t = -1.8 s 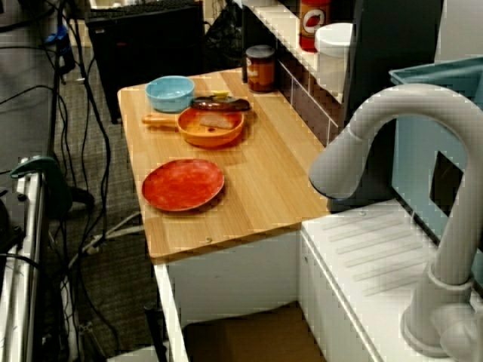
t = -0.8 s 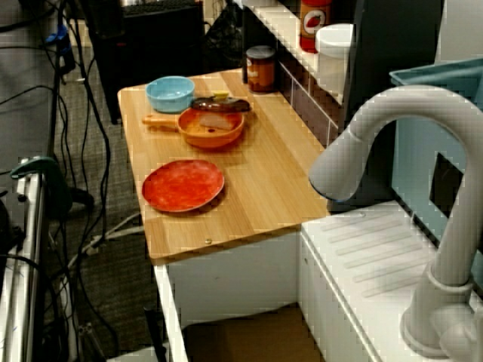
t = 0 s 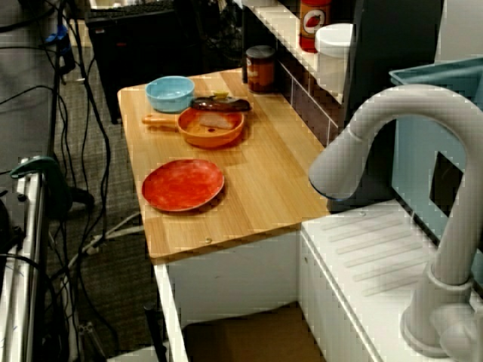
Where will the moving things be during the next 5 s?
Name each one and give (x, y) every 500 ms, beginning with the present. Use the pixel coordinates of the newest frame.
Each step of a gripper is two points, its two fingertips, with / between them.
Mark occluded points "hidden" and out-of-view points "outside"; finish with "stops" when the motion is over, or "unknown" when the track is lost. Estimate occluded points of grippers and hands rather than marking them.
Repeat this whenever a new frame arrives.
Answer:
black robot gripper: (196, 50)/(214, 53) (199, 56)/(217, 59) (200, 59)/(218, 62) (200, 62)/(219, 65) (201, 66)/(220, 68) (205, 74)/(223, 75) (208, 78)/(226, 80) (206, 81)/(224, 82) (208, 83)/(226, 85) (207, 87)/(226, 89) (205, 92)/(224, 95)

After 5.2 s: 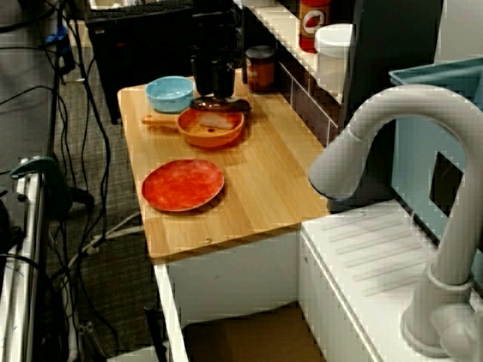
dark transparent lid with yellow knob: (220, 103) (220, 103) (220, 103) (220, 103) (220, 104) (220, 104) (220, 104) (215, 101) (204, 99) (187, 99) (169, 105)
black robot gripper: (205, 94)/(223, 97) (205, 94)/(224, 97) (206, 93)/(225, 95) (206, 91)/(226, 94) (208, 92)/(225, 95) (209, 93)/(224, 96) (211, 94)/(223, 97) (206, 92)/(219, 94) (196, 89)/(209, 92) (180, 89)/(192, 92) (163, 94)/(174, 98)

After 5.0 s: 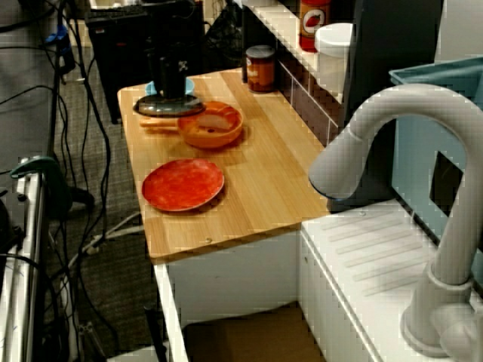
dark transparent lid with yellow knob: (169, 105) (167, 108) (185, 107) (201, 106) (204, 109) (203, 114) (205, 115) (208, 118) stops
black robot gripper: (163, 94)/(174, 98) (161, 98)/(171, 102) (178, 97)/(190, 101) (195, 96)/(206, 100) (197, 99)/(210, 103) (196, 103)/(209, 108) (197, 103)/(212, 109) (196, 102)/(216, 111) (196, 97)/(217, 106) (188, 96)/(208, 105) (174, 98)/(194, 109)

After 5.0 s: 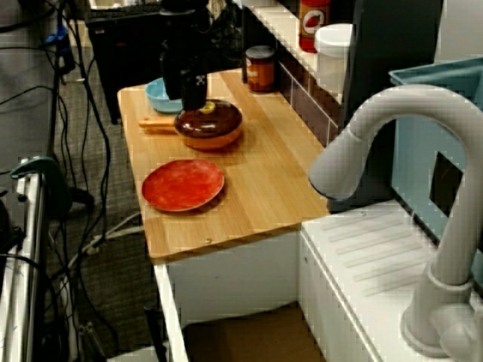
black robot gripper: (174, 98)/(194, 109) (147, 113)/(161, 127) (136, 134)/(148, 151) (135, 140)/(146, 158) (134, 146)/(145, 166) (133, 150)/(143, 171) (134, 143)/(145, 163) (139, 134)/(152, 155) (146, 129)/(161, 150) (148, 132)/(163, 153) (150, 137)/(165, 158)

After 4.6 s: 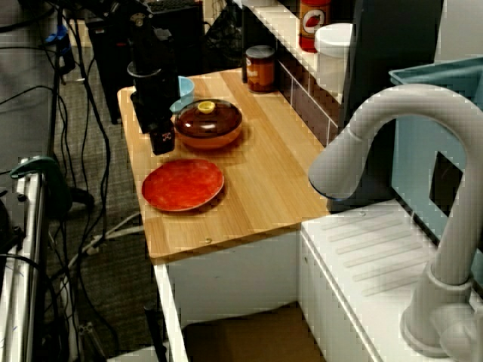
black robot gripper: (149, 133)/(164, 153) (150, 138)/(165, 159) (151, 141)/(165, 162) (151, 142)/(166, 161) (157, 145)/(172, 164) (157, 145)/(172, 164) (158, 148)/(173, 167) (161, 154)/(175, 173) (165, 162)/(178, 182) (165, 167)/(179, 188) (164, 168)/(178, 189)

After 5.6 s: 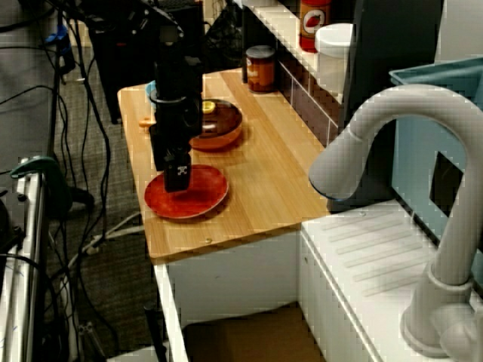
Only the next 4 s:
black robot gripper: (164, 170)/(177, 191) (161, 172)/(174, 192) (157, 172)/(170, 192) (150, 160)/(164, 179) (141, 138)/(156, 155) (131, 116)/(148, 131) (126, 97)/(145, 110) (124, 81)/(144, 92) (126, 73)/(146, 84)

